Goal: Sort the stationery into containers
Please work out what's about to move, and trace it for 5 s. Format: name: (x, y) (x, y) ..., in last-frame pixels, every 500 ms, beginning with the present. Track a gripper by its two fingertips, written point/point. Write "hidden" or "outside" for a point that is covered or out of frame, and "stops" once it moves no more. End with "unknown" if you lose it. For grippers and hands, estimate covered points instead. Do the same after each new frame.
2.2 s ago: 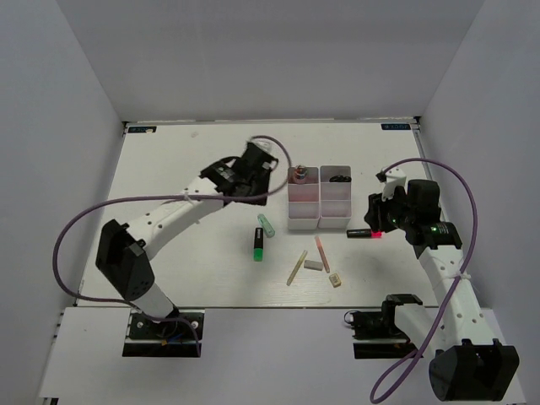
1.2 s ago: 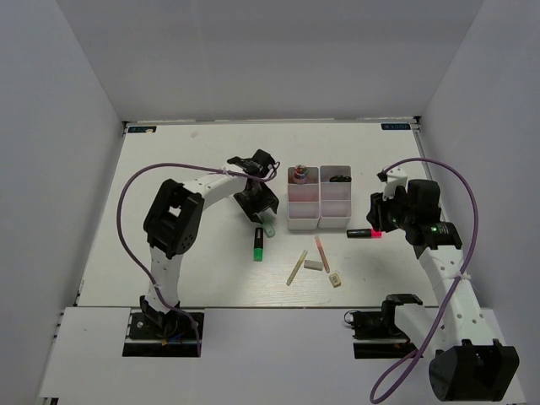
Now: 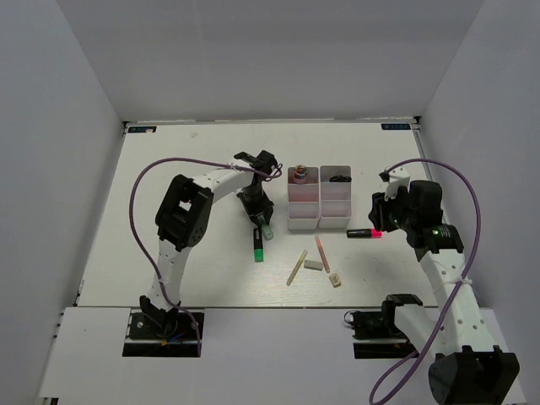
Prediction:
pale green translucent tube: (265, 227) (272, 206) (296, 184) (301, 182) (305, 186) hidden hidden hidden (308, 196) stops
robot's left gripper: (260, 227)/(267, 224) (268, 205)/(274, 201) (289, 184)/(295, 179) (292, 181)/(297, 176) (295, 184)/(301, 179) (293, 187)/(299, 182) (293, 191)/(298, 187) (293, 191)/(303, 183) (269, 199)/(291, 197) (199, 243)/(225, 244) (198, 245)/(222, 244)
robot's right gripper: (370, 215)/(380, 212) (369, 215)/(379, 212) (369, 215)/(379, 212) (369, 216)/(379, 213) (369, 216)/(379, 213) (369, 216)/(379, 213) (369, 216)/(380, 212) (368, 216)/(380, 212) (359, 237)/(379, 221) (369, 242)/(371, 234) (369, 239)/(370, 219)

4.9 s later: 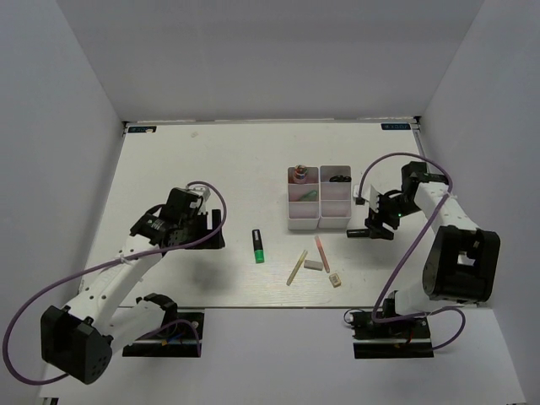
black highlighter with pink cap: (364, 233) (364, 233) (364, 230) (371, 236) (369, 202) (368, 195) hidden hidden hidden hidden (337, 195)
robot's left gripper: (199, 244)/(223, 244) (199, 245)/(223, 244) (200, 245)/(223, 243) (200, 246)/(224, 244) (202, 248)/(225, 246) (202, 248)/(226, 246) (202, 248)/(226, 247) (203, 248)/(227, 247) (204, 249)/(227, 247) (205, 249)/(227, 247) (219, 250)/(237, 247)
robot's right gripper: (370, 236)/(372, 216) (367, 243)/(367, 223) (369, 234)/(368, 227) (377, 240)/(376, 233) (376, 205)/(375, 197) (370, 185)/(368, 178) (351, 188)/(347, 182) (346, 188)/(342, 182) (347, 190)/(343, 184) (346, 200)/(337, 186) (322, 191)/(327, 168)

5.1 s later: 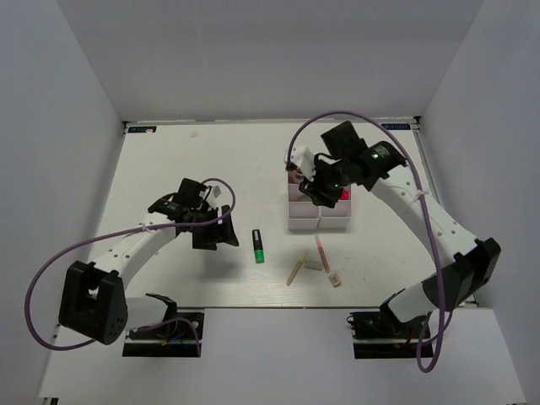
black highlighter with green cap: (257, 246) (257, 246) (257, 246) (258, 246) (261, 246) (262, 247) (269, 234) (284, 211) (319, 190) (328, 187) (326, 186)
robot's left gripper: (217, 248)/(237, 244) (173, 237)/(199, 229) (158, 249)/(185, 239) stops
robot's right gripper: (314, 203)/(317, 191) (266, 242)/(276, 232) (246, 233)/(262, 223) (251, 233)/(266, 226) (254, 239)/(263, 235) (253, 245)/(259, 242) (256, 231)/(261, 227) (275, 204)/(280, 199) (316, 179)/(323, 176) (325, 174)/(331, 172) (320, 175)/(327, 172)

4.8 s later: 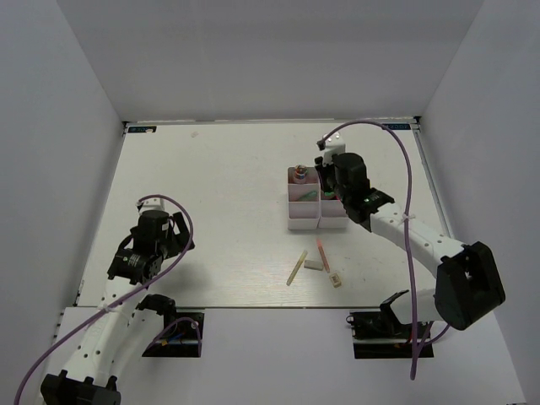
robot's left gripper: (161, 247)/(188, 238) (162, 248)/(188, 239) (162, 248)/(189, 239) (168, 247)/(193, 240) (233, 244)/(242, 247) (269, 254)/(281, 260) (288, 251)/(302, 258) (292, 257)/(304, 264) (294, 259)/(304, 265) (292, 262)/(300, 266) (294, 264)/(296, 265)
robot's right gripper: (320, 171)/(326, 168) (321, 175)/(327, 172) (323, 183)/(329, 180) (320, 184)/(335, 176) (317, 175)/(336, 163) (351, 193)/(363, 189) (367, 196)/(378, 194) (368, 196)/(379, 194) (370, 195)/(381, 193) stops

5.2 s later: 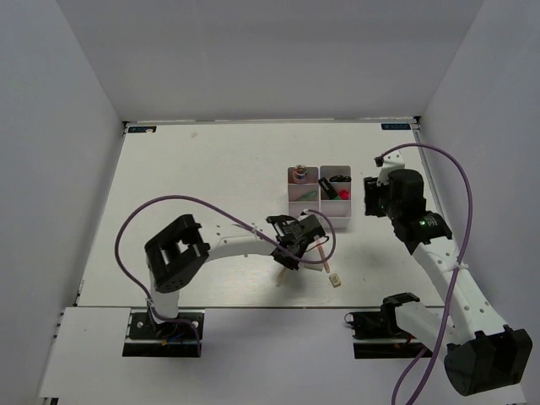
thin yellow pen: (286, 269) (301, 204) (303, 199) (305, 196) (307, 198) (307, 217) hidden hidden hidden hidden hidden
robot's left gripper: (287, 263)/(289, 264) (302, 202)/(305, 203) (317, 195)/(319, 197) (308, 194)/(309, 196) (308, 195)/(309, 197) (301, 191)/(310, 200) (325, 205)/(329, 208) (298, 238)/(314, 237) (312, 248)/(326, 245) (316, 251)/(329, 247) (310, 255)/(322, 252)
robot's right gripper: (366, 198)/(382, 196) (365, 203)/(368, 202) (363, 203)/(367, 202) (362, 206)/(367, 204) (361, 206)/(368, 205) (359, 207)/(369, 204) (357, 209)/(374, 205) (370, 206)/(383, 205) (372, 205)/(386, 204) stops

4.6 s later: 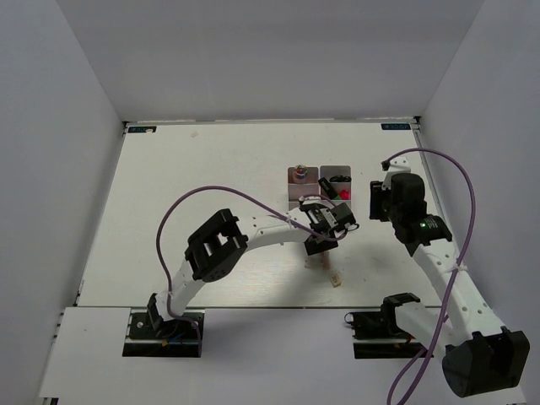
thin orange pen: (322, 254) (320, 255) (312, 258) (307, 259) (304, 257) hidden (319, 196) (306, 200) (306, 202) (305, 212) (305, 214)
grey rectangular eraser: (313, 265) (313, 265) (307, 265) (293, 267) stops
robot's left gripper: (316, 251)/(328, 248) (311, 255)/(321, 252) (307, 257)/(315, 256) (305, 260)/(307, 260) (303, 246)/(305, 246) (316, 206)/(318, 207) (317, 196)/(318, 198) (308, 199)/(310, 200) (308, 199)/(309, 201) (304, 202)/(310, 209) (306, 198)/(308, 200)
robot's right gripper: (373, 204)/(387, 203) (373, 203)/(388, 202) (374, 203)/(389, 202) (374, 202)/(389, 201) (372, 202)/(388, 201) (372, 202)/(387, 201) (372, 202)/(387, 201) (371, 201)/(387, 200) (371, 201)/(387, 200) (371, 201)/(387, 200) (346, 222)/(360, 215)

